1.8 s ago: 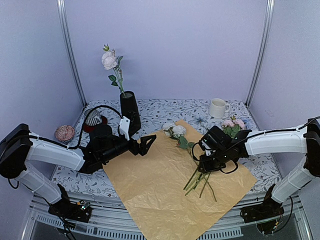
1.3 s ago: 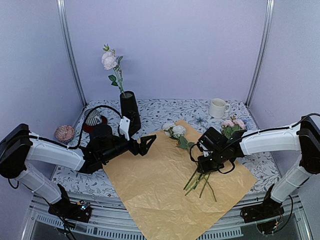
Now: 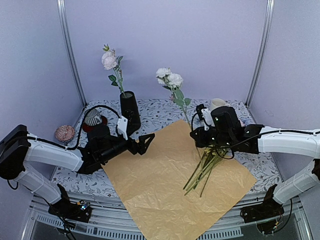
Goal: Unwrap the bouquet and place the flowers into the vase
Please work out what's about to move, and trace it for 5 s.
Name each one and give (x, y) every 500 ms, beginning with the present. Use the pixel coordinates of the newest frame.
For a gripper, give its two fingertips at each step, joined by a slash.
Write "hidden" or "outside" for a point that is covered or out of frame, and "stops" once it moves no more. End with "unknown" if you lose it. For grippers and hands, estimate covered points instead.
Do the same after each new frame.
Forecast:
white rose stem: (182, 106) (180, 97) (175, 100) (166, 105) (154, 112) (147, 115) (143, 117) (141, 116) (139, 115) (136, 111) (120, 89)
robot's left gripper: (139, 126)/(154, 135) (139, 125)/(154, 135) (144, 128)/(157, 138) (142, 128)/(149, 138) (144, 128)/(148, 139) (150, 133)/(153, 139) (155, 137)/(155, 138) (154, 136)/(154, 136) (152, 135)/(152, 135) (151, 134)/(151, 134) (138, 116)/(138, 116)
robot's right gripper: (191, 134)/(192, 134) (187, 129)/(187, 129) (182, 135)/(182, 135) (170, 140)/(171, 139) (164, 145)/(165, 144) (159, 151)/(160, 150) (157, 153)/(158, 151) (158, 152)/(162, 147) (167, 145)/(173, 140) (173, 142)/(181, 136) (172, 142)/(188, 131)

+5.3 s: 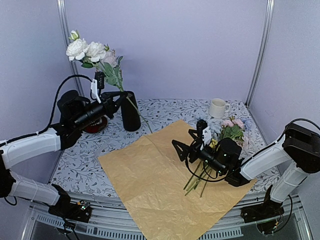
white rose stem: (109, 74) (94, 52) (96, 43) (104, 56) (114, 69) (118, 74) stops
robot's left gripper: (126, 93)/(126, 93) (111, 70)/(112, 70) (108, 60)/(108, 60) (111, 72)/(111, 72) (122, 87)/(123, 87) (116, 98)/(126, 98) (107, 108)/(121, 109) (125, 115)/(140, 124) (122, 119)/(139, 127) stops
robot's right gripper: (173, 141)/(189, 131) (174, 142)/(190, 131) (174, 142)/(190, 131) (174, 142)/(189, 131) (174, 142)/(189, 131) (174, 142)/(189, 131) (174, 142)/(189, 131) (174, 143)/(189, 131) (174, 139)/(191, 131) (170, 136)/(188, 130) (171, 137)/(190, 130)

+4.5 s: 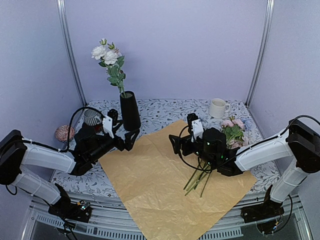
pink rose stem: (223, 148) (223, 148) (223, 148) (223, 148) (223, 148) (223, 148) (223, 148) (224, 145) (226, 136) (228, 126) (225, 112)
robot's right gripper: (170, 136)/(188, 130) (171, 136)/(190, 130) (172, 134)/(192, 129) (180, 135)/(200, 131) (195, 147)/(209, 149) (209, 152)/(217, 155) (212, 154)/(217, 157) (213, 158)/(217, 160) (215, 160)/(216, 160) (220, 150)/(221, 150) (224, 128)/(224, 128)

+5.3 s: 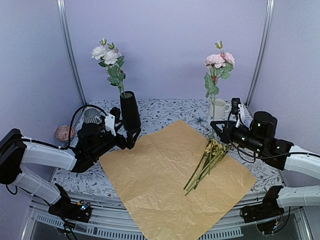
pink rose stem: (214, 94) (176, 95) (156, 95) (155, 94) (150, 88) (132, 80) (114, 67) (102, 47) (104, 43) (107, 41) (115, 59)
robot's left gripper: (125, 121)/(140, 130) (138, 118)/(146, 125) (159, 117)/(160, 123) (165, 119)/(165, 122) (164, 119)/(164, 120) (137, 102)/(138, 102) (124, 95)/(124, 96) (110, 70)/(111, 70) (110, 53)/(110, 53) (111, 54)/(111, 54) (121, 76)/(122, 76)
robot's right gripper: (212, 123)/(212, 123) (183, 133)/(183, 132) (166, 138)/(166, 138) (164, 138)/(165, 137) (166, 132)/(171, 128) (178, 118)/(197, 113) (185, 128)/(204, 124) (183, 133)/(201, 129) (182, 135)/(200, 130) stops

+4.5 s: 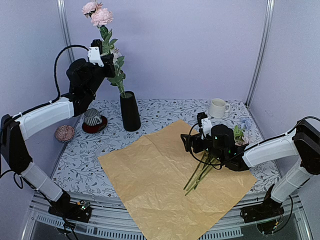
pink rose stem: (106, 40) (115, 58) (124, 75) (135, 78) (138, 79) stops
robot's left gripper: (111, 55)/(112, 55) (122, 77)/(122, 77) (120, 90)/(126, 89) (113, 102)/(125, 102) (106, 105)/(118, 103) (114, 107)/(125, 108) (133, 116)/(143, 121) (134, 125)/(143, 131) stops
robot's right gripper: (181, 135)/(199, 130) (181, 135)/(199, 130) (181, 136)/(199, 130) (181, 136)/(199, 130) (181, 137)/(199, 131) (180, 136)/(198, 130) (180, 137)/(198, 131) (176, 138)/(195, 131) (175, 138)/(194, 131) (176, 138)/(194, 130) (173, 136)/(193, 130)

